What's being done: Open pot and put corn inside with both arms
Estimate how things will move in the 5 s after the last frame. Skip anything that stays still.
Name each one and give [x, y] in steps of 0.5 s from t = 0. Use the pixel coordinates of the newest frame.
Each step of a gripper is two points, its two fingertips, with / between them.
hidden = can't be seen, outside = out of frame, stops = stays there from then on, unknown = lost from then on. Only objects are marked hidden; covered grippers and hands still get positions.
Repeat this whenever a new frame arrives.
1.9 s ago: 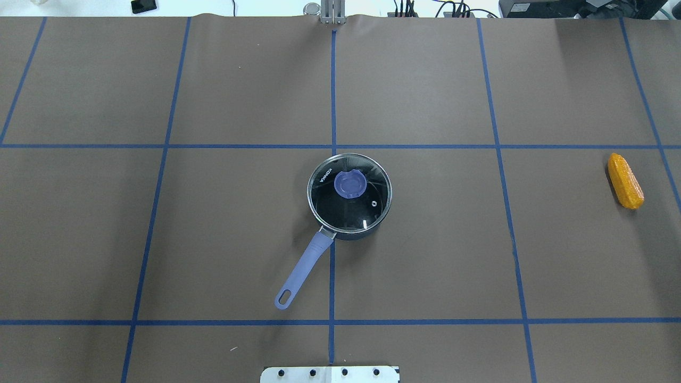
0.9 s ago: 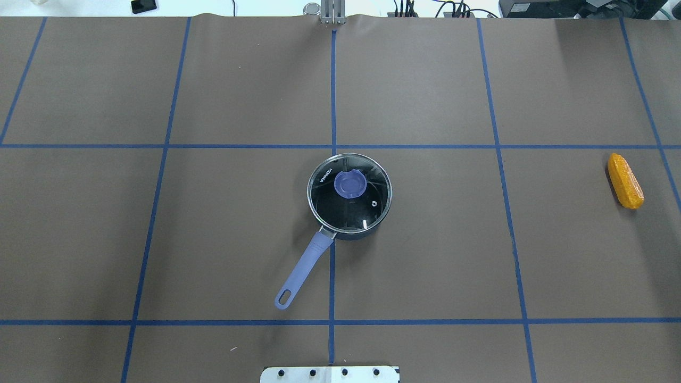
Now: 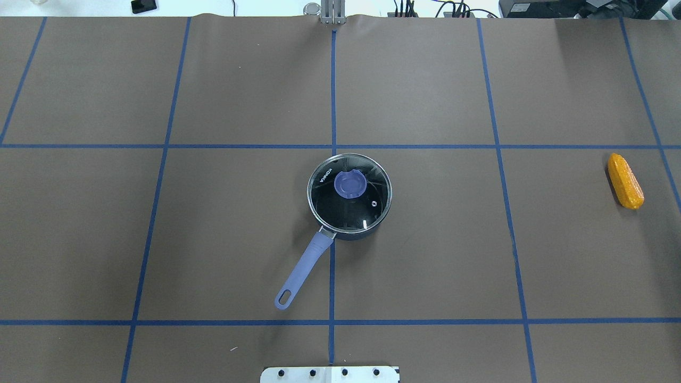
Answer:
glass lid with blue knob: [349, 193] [349, 193] [349, 193] [349, 193] [349, 193] [349, 193] [349, 193] [349, 193] [349, 193] [350, 193] [318, 195]
robot's left gripper: outside outside outside/[28, 88] [137, 118]/[183, 120] [240, 165]/[289, 163] [311, 175]/[358, 168] [332, 187]/[377, 179] [336, 191]/[378, 184] [334, 190]/[373, 184] [337, 188]/[367, 184] [316, 187]/[349, 185]

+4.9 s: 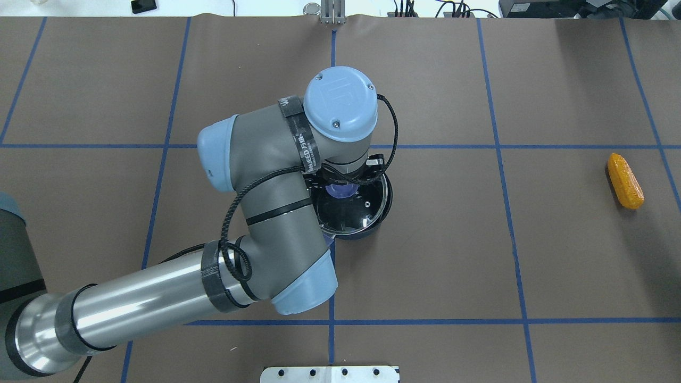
glass lid with blue knob: [345, 195] [245, 198] [163, 210] [82, 222] [64, 232] stops
robot's left gripper: [326, 187]/[358, 184] [233, 190]/[267, 193] [93, 194]/[126, 205] [45, 210]/[72, 224] [49, 225]/[71, 238] [51, 226]/[73, 239] [47, 220]/[77, 238] [14, 194]/[46, 211] outside outside outside
robot's right gripper: outside outside outside outside outside outside outside outside outside [669, 133]/outside [647, 155]/outside

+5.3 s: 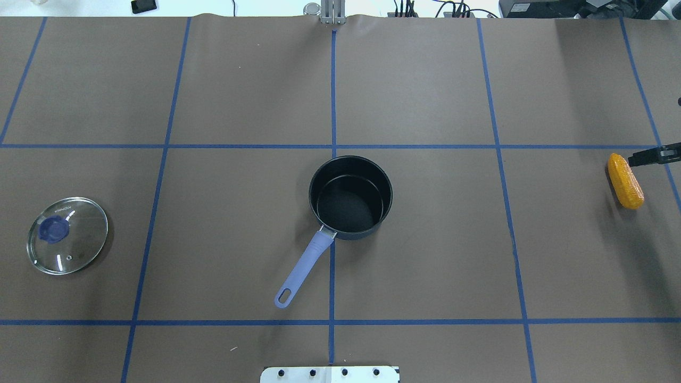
yellow corn cob: [625, 181] [623, 181] [621, 181] [616, 171] [601, 148] [520, 136] [409, 159] [356, 192] [350, 201] stops
robot's right gripper: [630, 162]/[668, 157] [608, 176]/[644, 171] [603, 182]/[630, 178] [600, 175]/[616, 172] [583, 149]/[600, 146] [511, 132]/[529, 132] [395, 157]/[415, 159] [347, 186]/[366, 189] [342, 196]/[360, 199] [340, 202]/[359, 205] [329, 192]/[368, 197]

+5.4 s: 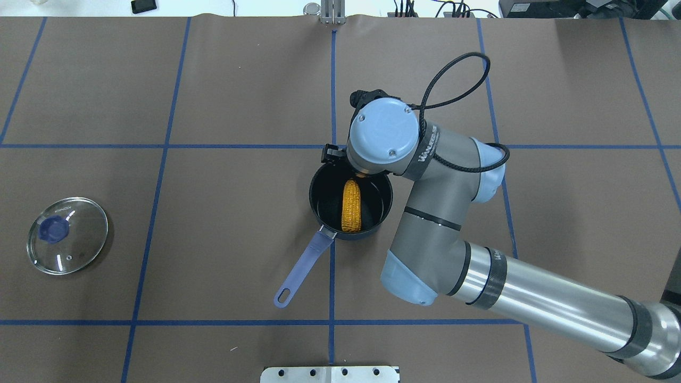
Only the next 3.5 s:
robot's right gripper: [337, 162]/[379, 169] [416, 112]/[459, 111] [563, 93]/[604, 80] outside outside outside outside outside

